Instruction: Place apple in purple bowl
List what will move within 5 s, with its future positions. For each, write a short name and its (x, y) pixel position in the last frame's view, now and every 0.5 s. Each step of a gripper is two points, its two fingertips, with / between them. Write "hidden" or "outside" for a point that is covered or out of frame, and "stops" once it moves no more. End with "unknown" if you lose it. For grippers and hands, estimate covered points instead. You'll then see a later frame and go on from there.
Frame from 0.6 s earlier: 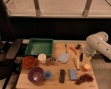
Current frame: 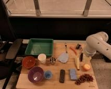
red-yellow apple: (86, 67) (86, 67) (86, 67) (86, 67) (86, 67) (86, 67) (86, 67) (86, 67) (86, 67) (87, 68) (83, 66)
robot's right gripper: (85, 63)/(82, 53) (85, 63)/(82, 53) (85, 63)/(82, 53) (85, 63)/(82, 53) (86, 63)/(83, 53) (88, 66)/(86, 56) (88, 66)/(86, 56) (87, 68)/(85, 59) (87, 71)/(86, 63) (87, 70)/(87, 67) (86, 66)/(86, 65)

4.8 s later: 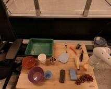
red-yellow apple: (87, 67) (78, 65) (70, 63) (67, 62) (64, 62) (54, 62) (40, 67) (34, 72) (32, 73) (33, 71) (35, 71)
robot's right gripper: (87, 68)/(87, 67) (81, 63)/(81, 63) (69, 63)/(69, 62) (67, 63)/(67, 62) (66, 62)/(65, 62) (55, 63)/(55, 62) (42, 67)/(41, 65) (36, 77)/(30, 70) (36, 77)/(31, 70) (36, 75)/(31, 69) (38, 74)/(33, 67)

